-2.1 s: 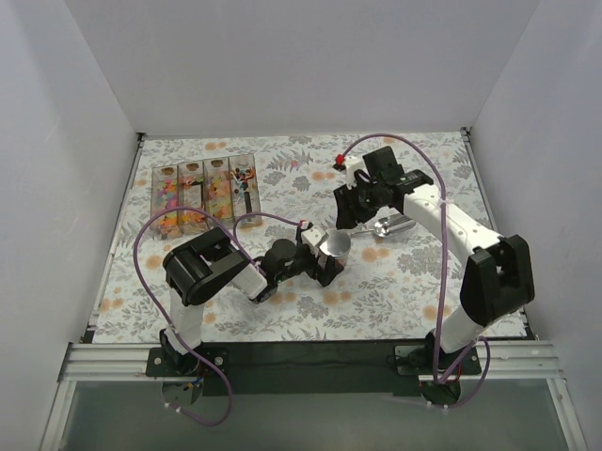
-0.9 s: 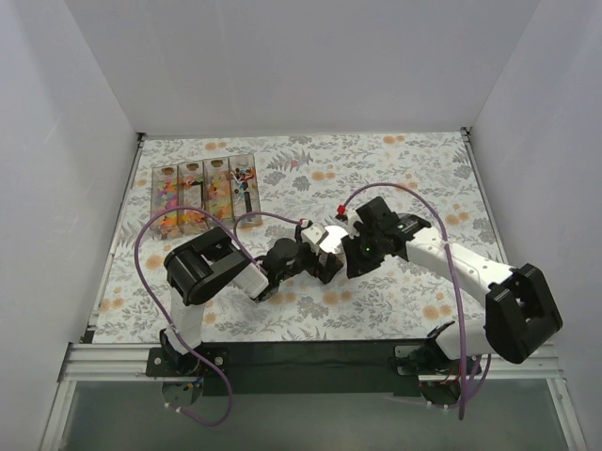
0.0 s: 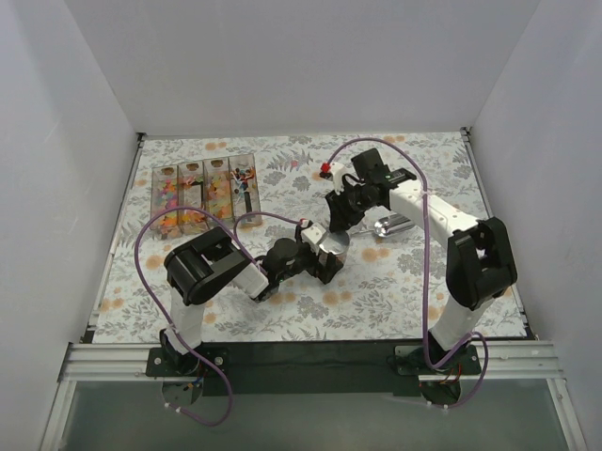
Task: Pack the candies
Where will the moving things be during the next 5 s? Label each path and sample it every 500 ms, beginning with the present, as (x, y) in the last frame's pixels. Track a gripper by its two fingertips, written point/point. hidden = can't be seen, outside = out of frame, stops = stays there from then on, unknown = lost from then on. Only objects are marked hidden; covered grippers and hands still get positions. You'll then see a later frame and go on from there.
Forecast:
candy jar with silver lid: (334, 249) (337, 251) (337, 249) (336, 248) (336, 250) (338, 250) (336, 245) (335, 245) (322, 250) (316, 251) (315, 251)
robot's left gripper: (321, 244)/(343, 264) (327, 248)/(346, 269) (323, 244)/(344, 264) (323, 244)/(344, 264) (323, 244)/(344, 264) (326, 246)/(347, 267) (323, 242)/(345, 262) (323, 242)/(345, 262) (305, 253)/(328, 273) stops
robot's right gripper: (330, 230)/(334, 226) (342, 235)/(344, 234) (345, 266)/(347, 265) (342, 225)/(349, 221) (335, 230)/(339, 227) (348, 241)/(351, 239) (356, 260)/(360, 259) (331, 245)/(334, 244) (327, 241)/(331, 240) (331, 250)/(336, 248) (324, 236)/(330, 233)

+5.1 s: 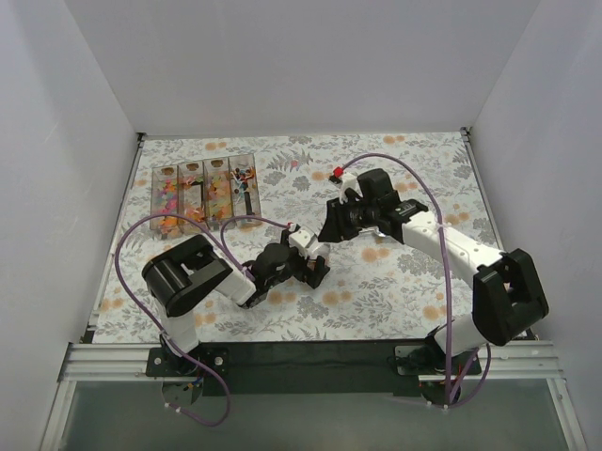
candy jar with silver lid: (315, 251) (311, 255) (309, 257) (302, 260) (298, 261) (301, 261) (309, 258) (313, 257) (307, 262) (303, 266) (304, 266)
robot's left gripper: (307, 250)/(330, 269) (302, 252)/(325, 271) (299, 253)/(322, 272) (289, 258)/(314, 276) (286, 259)/(311, 277) (295, 261)/(318, 281) (305, 254)/(326, 275) (309, 254)/(329, 277) (302, 258)/(322, 280) (297, 262)/(318, 284) (282, 268)/(305, 286)
robot's right gripper: (317, 239)/(322, 236) (306, 255)/(310, 253) (305, 258)/(309, 256) (302, 261)/(305, 259) (302, 254)/(308, 251) (320, 262)/(338, 259) (318, 256)/(336, 253) (313, 261)/(332, 253) (309, 261)/(329, 253) (310, 259)/(330, 249) (311, 257)/(331, 246)

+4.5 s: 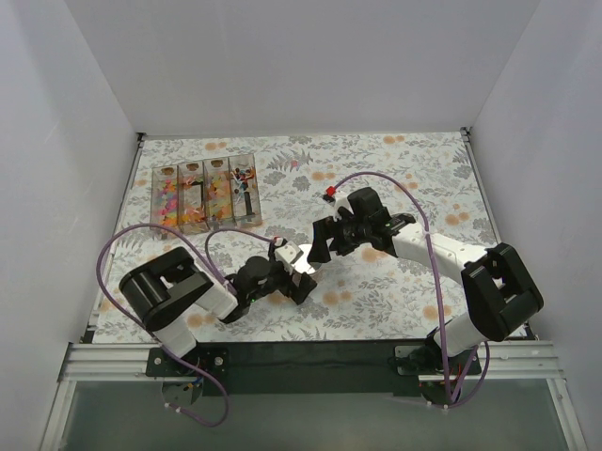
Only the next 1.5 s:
robot's left gripper: (297, 262)/(318, 284) (282, 268)/(305, 287) (256, 243)/(287, 251) (164, 222)/(200, 204)
robot's right gripper: (310, 259)/(330, 249) (311, 257)/(331, 246) (341, 237)/(369, 228) (413, 215)/(450, 217)

